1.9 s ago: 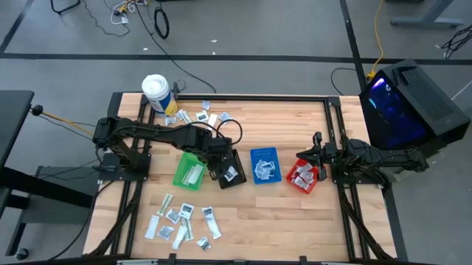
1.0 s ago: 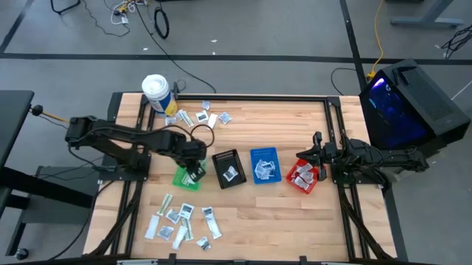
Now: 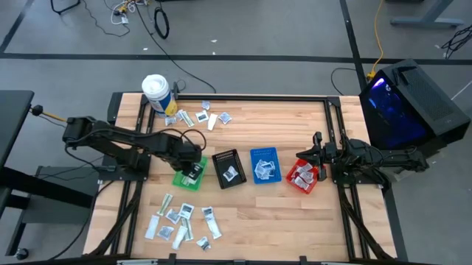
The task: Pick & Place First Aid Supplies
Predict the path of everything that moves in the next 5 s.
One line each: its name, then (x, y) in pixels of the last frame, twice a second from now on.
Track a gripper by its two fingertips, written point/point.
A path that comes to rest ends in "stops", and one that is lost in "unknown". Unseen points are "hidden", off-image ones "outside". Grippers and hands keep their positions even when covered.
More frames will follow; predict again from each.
robot's left gripper: (187, 170)/(191, 172) (186, 173)/(190, 175) (185, 171)/(192, 175) (188, 169)/(197, 176) (187, 154)/(195, 163) (184, 140)/(192, 149) (188, 126)/(195, 136) (190, 120)/(199, 128) (202, 113)/(211, 119) (203, 120)/(216, 124) (205, 119)/(218, 123)

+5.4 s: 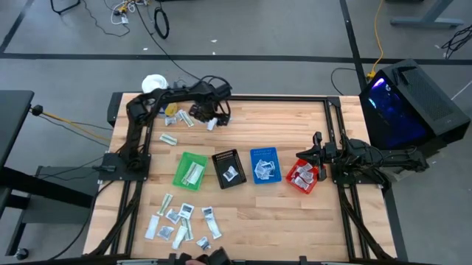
long white packet: (212, 121) (212, 121) (212, 121) (212, 121) (212, 122) (212, 122) (214, 120) (217, 129) (217, 139) hidden (198, 165)
robot's left gripper: (206, 122)/(218, 126) (206, 122)/(219, 125) (206, 121)/(219, 125) (208, 122)/(219, 125) (210, 123)/(216, 125) (210, 123)/(216, 124) (211, 119)/(216, 121) (216, 127)/(221, 131) (215, 135)/(220, 140) (207, 147)/(212, 152) (194, 159)/(199, 163)

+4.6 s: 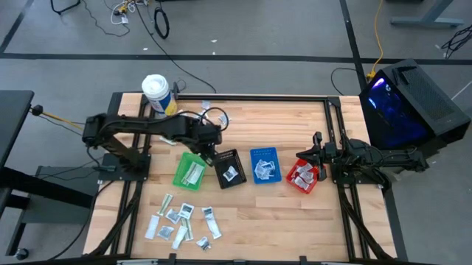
long white packet: hidden (196, 166) (191, 173) stops
robot's left gripper: (205, 149)/(209, 153) (191, 160)/(196, 165) (186, 170)/(192, 173) (190, 170)/(196, 174) (190, 171)/(196, 174) (189, 170)/(197, 176) (193, 152)/(201, 160) (200, 121)/(205, 130) (203, 111)/(213, 121) (217, 102)/(227, 111) (220, 110)/(230, 119)

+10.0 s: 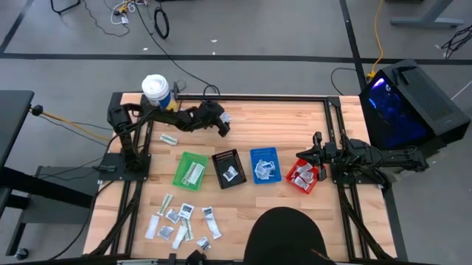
robot's left gripper: (220, 112)/(230, 123) (221, 110)/(231, 122) (221, 111)/(231, 123) (221, 110)/(231, 122) (220, 110)/(230, 121) (220, 111)/(229, 122) (220, 112)/(228, 121) (221, 114)/(226, 120) (221, 114)/(226, 119) (219, 108)/(225, 114) (225, 109)/(230, 116)

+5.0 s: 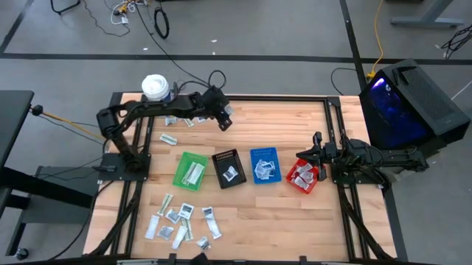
square gray-white wipe packet: (228, 110) (230, 130) (227, 155) (226, 162) (227, 167) (228, 169) (226, 172) stops
robot's left gripper: (225, 109)/(230, 116) (229, 127)/(232, 136) (224, 150)/(226, 160) (223, 158)/(225, 168) (224, 160)/(227, 169) (224, 163)/(227, 171) (225, 162)/(228, 175) (220, 151)/(223, 166) (213, 130)/(220, 142) (199, 116)/(207, 126) (198, 101)/(206, 112)

